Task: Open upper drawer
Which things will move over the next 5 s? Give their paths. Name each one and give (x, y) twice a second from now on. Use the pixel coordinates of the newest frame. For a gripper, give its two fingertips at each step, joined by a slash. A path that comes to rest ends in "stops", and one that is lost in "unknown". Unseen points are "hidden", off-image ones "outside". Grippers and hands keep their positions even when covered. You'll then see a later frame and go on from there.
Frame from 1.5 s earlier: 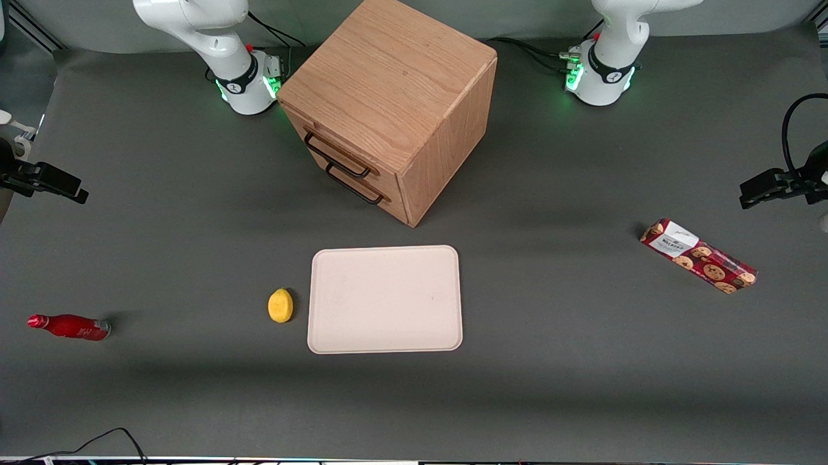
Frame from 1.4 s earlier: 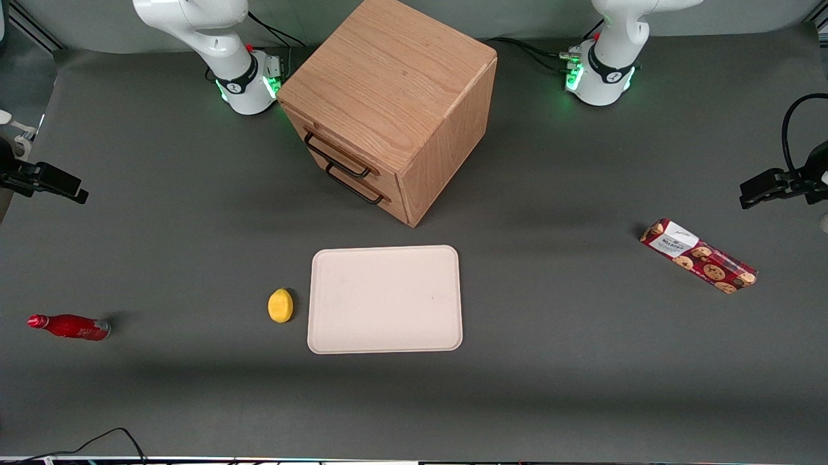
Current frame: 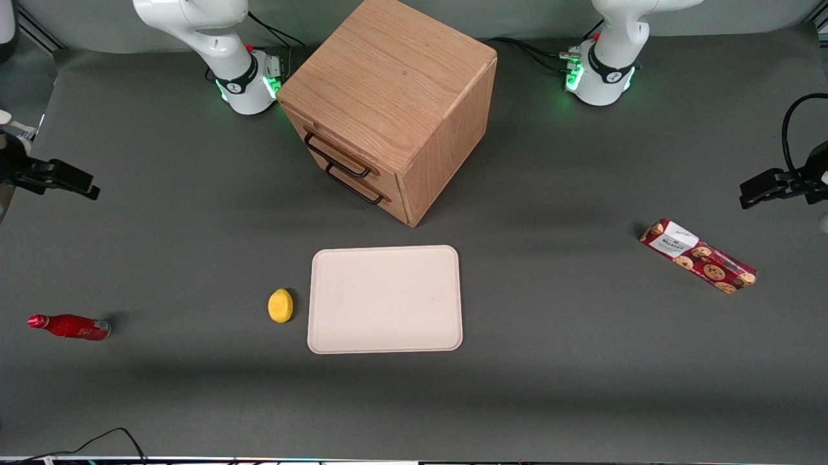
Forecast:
gripper: (48, 190)/(96, 195) (132, 172)/(182, 165) (195, 151)/(241, 133) (235, 140)/(278, 116) (244, 155)/(284, 129) (269, 166)/(303, 139) (288, 169)/(318, 140) (294, 175)/(323, 147) (304, 182)/(331, 154) (309, 183)/(335, 154) (308, 188)/(333, 159)

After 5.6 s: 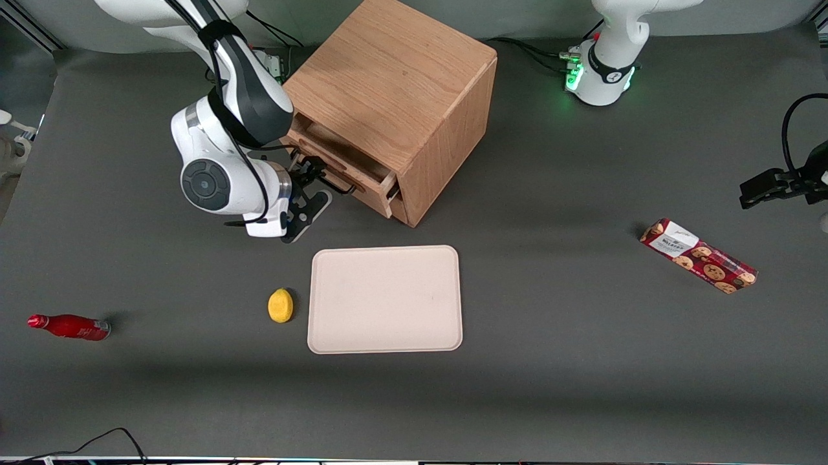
upper wooden drawer with black handle: (366, 129) (357, 140) (350, 149) (343, 158) (337, 165) (331, 171) (326, 177) (321, 183) (316, 190) stops
gripper: (297, 202)/(322, 173) (286, 213)/(312, 185) (279, 225)/(305, 196) (270, 236)/(296, 206) (261, 244)/(287, 213) (252, 249)/(278, 219) (253, 257)/(279, 227) (246, 268)/(271, 237) (240, 276)/(265, 244) (226, 276)/(254, 244) (158, 241)/(201, 217)

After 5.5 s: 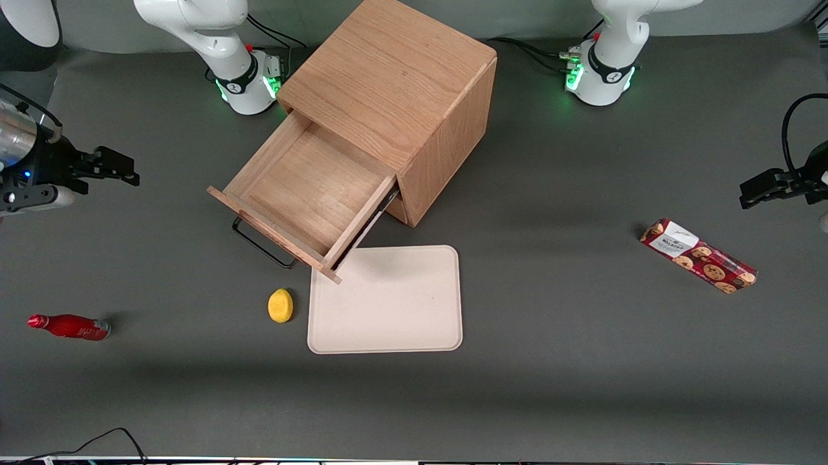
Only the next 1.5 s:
gripper: (90, 190)/(137, 182) (80, 172)/(125, 168) (49, 191)/(98, 189) unknown

